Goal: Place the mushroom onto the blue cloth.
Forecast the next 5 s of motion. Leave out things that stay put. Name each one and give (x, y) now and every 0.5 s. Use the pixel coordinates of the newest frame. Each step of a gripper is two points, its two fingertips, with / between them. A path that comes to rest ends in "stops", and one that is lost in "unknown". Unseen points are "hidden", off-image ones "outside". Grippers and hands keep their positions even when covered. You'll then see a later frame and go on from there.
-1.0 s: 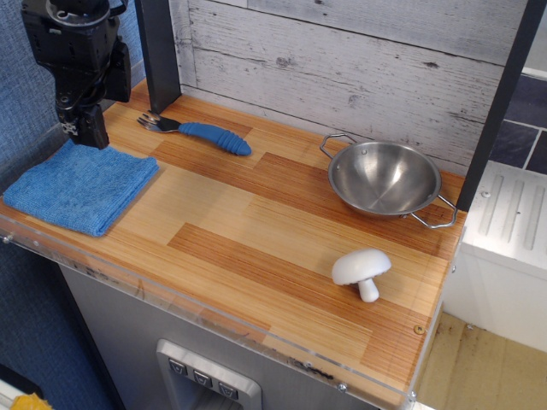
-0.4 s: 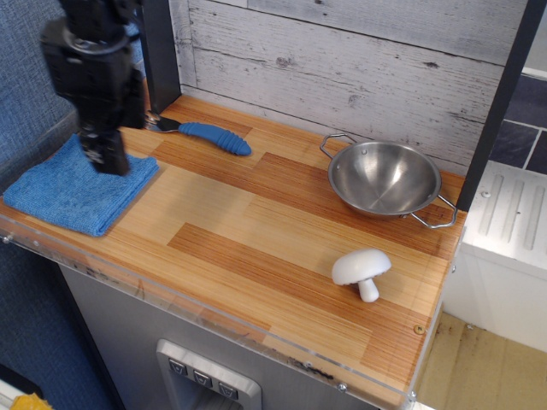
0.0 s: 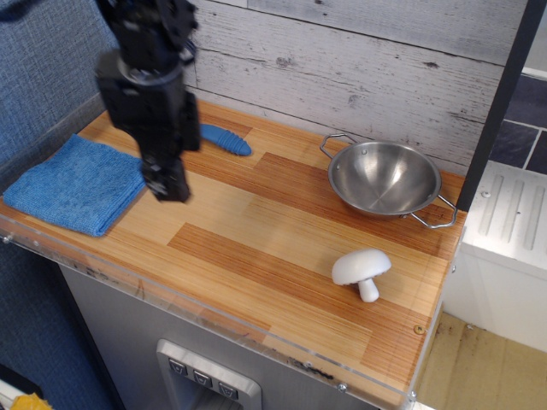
white toy mushroom: (362, 272) (362, 272) (362, 272) (364, 271) (368, 270) (340, 251) (279, 171) (184, 137) (97, 124) (65, 143) (62, 161)
black robot gripper: (177, 199)/(189, 149) (261, 235)/(268, 182) (334, 276)/(342, 220) (360, 301)/(368, 246) (370, 304)/(379, 252) (335, 284)/(350, 234) (268, 204)/(292, 155) (175, 170)/(199, 124) (88, 155)/(114, 114) (58, 171)/(82, 135) (55, 186)/(80, 153)

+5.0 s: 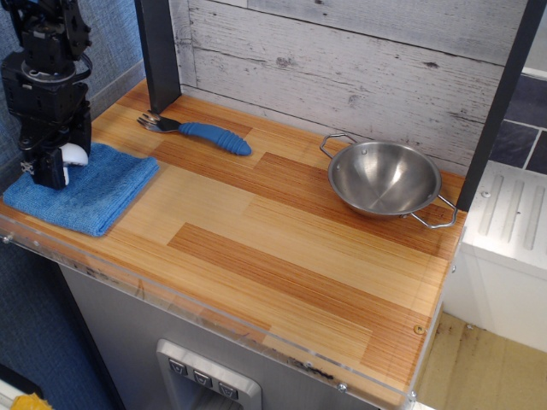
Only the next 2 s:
black robot gripper: (55, 186)/(80, 153) (55, 179)/(82, 145) (53, 165)/(83, 130) (41, 108)/(73, 70) (39, 102)/(72, 62)

